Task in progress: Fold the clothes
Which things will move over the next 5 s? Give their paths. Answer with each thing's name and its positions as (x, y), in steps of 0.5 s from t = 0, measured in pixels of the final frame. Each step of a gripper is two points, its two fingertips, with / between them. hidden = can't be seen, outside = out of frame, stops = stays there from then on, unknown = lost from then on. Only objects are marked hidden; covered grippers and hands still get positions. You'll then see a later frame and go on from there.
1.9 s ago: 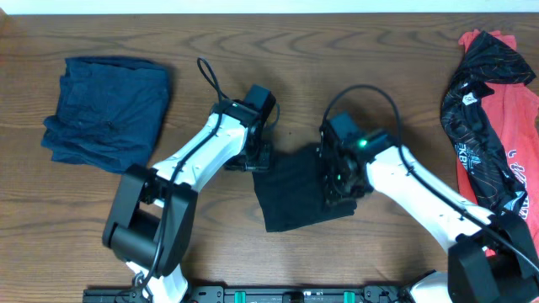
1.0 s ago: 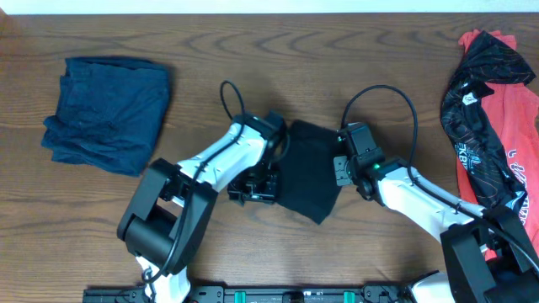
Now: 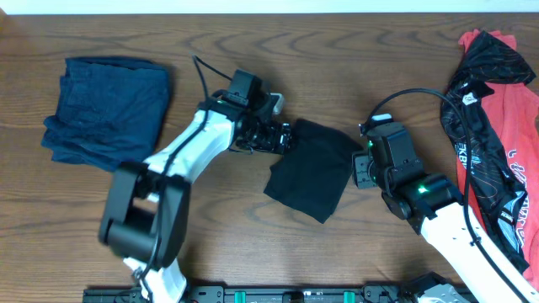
folded black garment: (313, 170) (312, 168) (293, 155) (224, 120) (155, 85) (100, 53) (105, 46) (117, 88) (119, 88) (121, 88) (159, 93)
robot's left gripper: (269, 143)/(296, 147) (293, 159)/(303, 161) (279, 144)/(280, 144) (167, 83)/(168, 83) (99, 71)/(101, 70) (87, 50)/(88, 50) (77, 23)/(78, 23) (104, 99)/(105, 99) (104, 109)/(105, 109) (102, 99)/(103, 98) (167, 59)/(168, 60)
robot's right gripper: (356, 157)/(381, 153) (357, 161)/(382, 157) (357, 162)/(382, 158) (357, 163)/(383, 159) (358, 165)/(383, 161) (358, 166)/(384, 162) (359, 169)/(385, 165) stops

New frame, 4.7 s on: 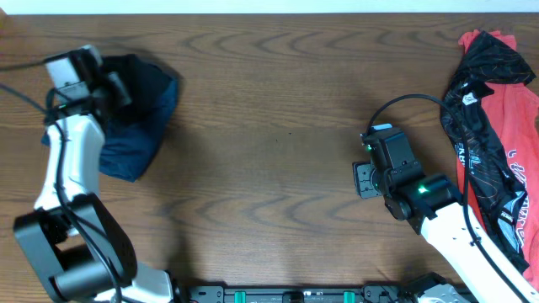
folded black garment: (122, 88) (184, 97) (243, 103) (268, 96) (294, 89) (296, 85) (294, 80) (304, 83) (311, 87) (315, 88) (314, 91)
robot's left gripper: (112, 87)/(114, 86) (205, 64)/(206, 64) (244, 92)/(245, 92) (270, 83)/(270, 83) (282, 71)/(282, 70) (276, 73)/(276, 73) (278, 61)/(278, 61) (282, 62)/(283, 61) (294, 74)/(294, 73) stops
robot's right gripper: (359, 171)/(386, 166) (359, 171)/(386, 167) (351, 172)/(378, 167) (315, 161)/(341, 140) (321, 159)/(351, 145) (335, 137)/(364, 159) (339, 120)/(344, 140) (330, 118)/(331, 133) (333, 102)/(333, 118) (321, 103)/(323, 120) (328, 92)/(330, 111)

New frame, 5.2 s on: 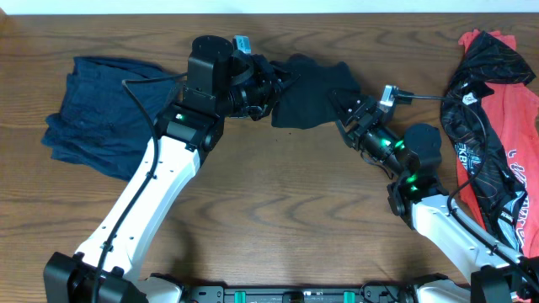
folded black garment: (313, 93) (314, 96) (302, 120) (309, 128) (316, 136) (303, 108) (292, 91) (308, 117) (326, 132) (371, 136) (387, 152)
robot's left gripper: (296, 76)/(297, 75) (293, 81)/(294, 81) (274, 109)/(275, 108) (250, 142)/(273, 132) (247, 137)/(272, 126) (234, 130)/(258, 119) stops
robot's right gripper: (330, 91)/(332, 108) (333, 93)/(334, 95) (319, 109)/(319, 110) (329, 112)/(329, 113) (330, 117)/(330, 118) (321, 97)/(321, 98) (297, 57)/(297, 58) (339, 131)/(340, 132) (356, 136)/(357, 137) (401, 142)/(401, 143) (412, 161)/(413, 162)

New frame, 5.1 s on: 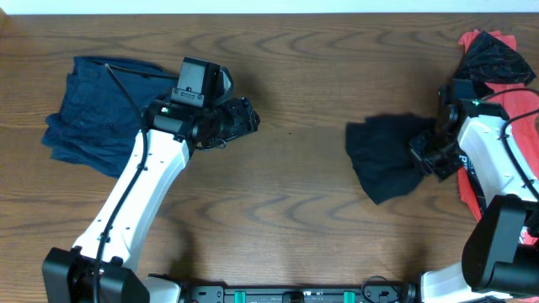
folded black garment: (390, 155) (400, 168) (408, 173) (406, 173) (408, 173) (416, 174) (406, 171) (350, 149) (294, 148) stops
robot's left gripper: (234, 128)/(258, 119) (234, 128)/(258, 119) (234, 128)/(258, 120) (234, 126)/(259, 119) (234, 126)/(259, 119) (234, 126)/(259, 119) (235, 127)/(259, 119) (235, 127)/(260, 119) (233, 124)/(262, 120) (251, 116)/(276, 116) (255, 119)/(279, 119)
robot's right gripper: (418, 169)/(419, 170) (429, 184)/(432, 187) (416, 174)/(449, 203) (422, 127)/(457, 147) (422, 159)/(430, 163) (450, 167)/(451, 168) (447, 197)/(450, 199) (367, 156)/(373, 157) (348, 161)/(360, 161) (350, 135)/(364, 138) (342, 130)/(353, 132)

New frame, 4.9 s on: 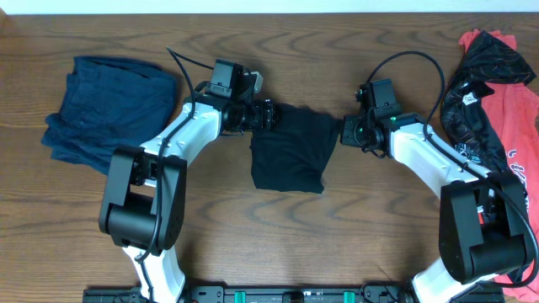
folded black garment: (294, 148) (292, 142) (291, 136) (294, 141) (295, 143) (295, 143) (296, 144) (305, 149) (324, 159) (339, 164) (349, 167)
robot's left gripper: (255, 119)/(279, 118) (270, 119)/(277, 119) (287, 92)/(289, 92) (292, 101)/(304, 102) (297, 107)/(308, 108) (297, 108)/(308, 109) (285, 131)/(297, 131) (278, 146)/(293, 146) (280, 151)/(298, 152) (282, 159)/(301, 161) (287, 147)/(308, 151)
robot's right gripper: (344, 132)/(355, 134) (333, 131)/(343, 133) (328, 134)/(337, 135) (343, 149)/(345, 150) (340, 156)/(356, 161) (330, 130)/(345, 134) (329, 132)/(330, 132) (336, 136)/(336, 136) (368, 163)/(368, 163) (385, 179)/(388, 180) (401, 170)/(404, 171)

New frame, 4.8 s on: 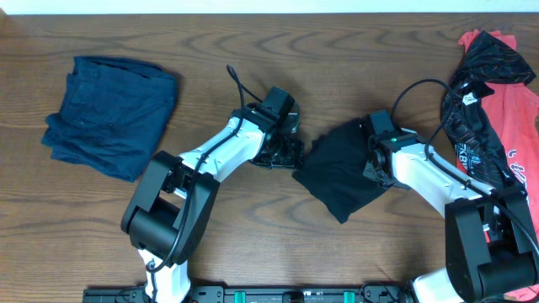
folded black garment: (348, 167) (351, 167) (355, 167) (355, 167) (355, 169) (321, 146) (254, 118) (187, 89) (145, 84) (121, 92) (111, 104)
robot's left gripper: (283, 162)/(302, 165) (296, 120)/(325, 126) (317, 119)/(342, 125) (331, 136)/(350, 138) (349, 151)/(350, 151) (302, 129)/(303, 129) (190, 88)/(191, 88) (152, 69)/(153, 69) (129, 60)/(130, 60) (72, 86)/(73, 85) (68, 117)/(69, 116)
robot's right gripper: (392, 174)/(395, 175) (397, 155)/(403, 156) (395, 158)/(401, 158) (396, 161)/(400, 161) (396, 162)/(400, 162) (392, 138)/(426, 144) (405, 134)/(437, 141) (404, 136)/(435, 143) (403, 136)/(434, 143) (401, 137)/(431, 143) (399, 137)/(429, 143)

